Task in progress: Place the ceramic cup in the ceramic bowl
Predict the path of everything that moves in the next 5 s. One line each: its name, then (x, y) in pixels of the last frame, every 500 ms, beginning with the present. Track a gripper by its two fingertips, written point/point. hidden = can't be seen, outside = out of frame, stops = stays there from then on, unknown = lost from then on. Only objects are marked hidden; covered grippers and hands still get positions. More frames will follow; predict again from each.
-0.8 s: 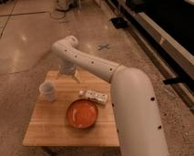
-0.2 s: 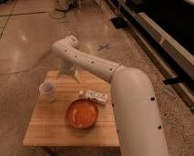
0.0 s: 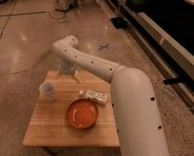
translucent white cup: (48, 91) (48, 91) (48, 91) (48, 91) (48, 91) (48, 91) (48, 91) (48, 91) (49, 91) (53, 88) (62, 83)
robot's right gripper: (77, 83)/(57, 80) (76, 83)/(57, 80) (77, 83)/(57, 80) (77, 83)/(57, 80) (75, 83)/(54, 80) (68, 84)/(48, 83) (68, 86)/(48, 86) (65, 90)/(48, 90) (57, 92)/(52, 92) (58, 86)/(56, 86) (67, 83)/(66, 82)

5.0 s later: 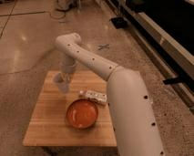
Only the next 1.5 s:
translucent white cup: (62, 83) (69, 91) (75, 99) (78, 103)
robot's right gripper: (67, 83)/(66, 82) (76, 92)/(75, 91) (82, 99)/(81, 99) (87, 105)/(80, 103)

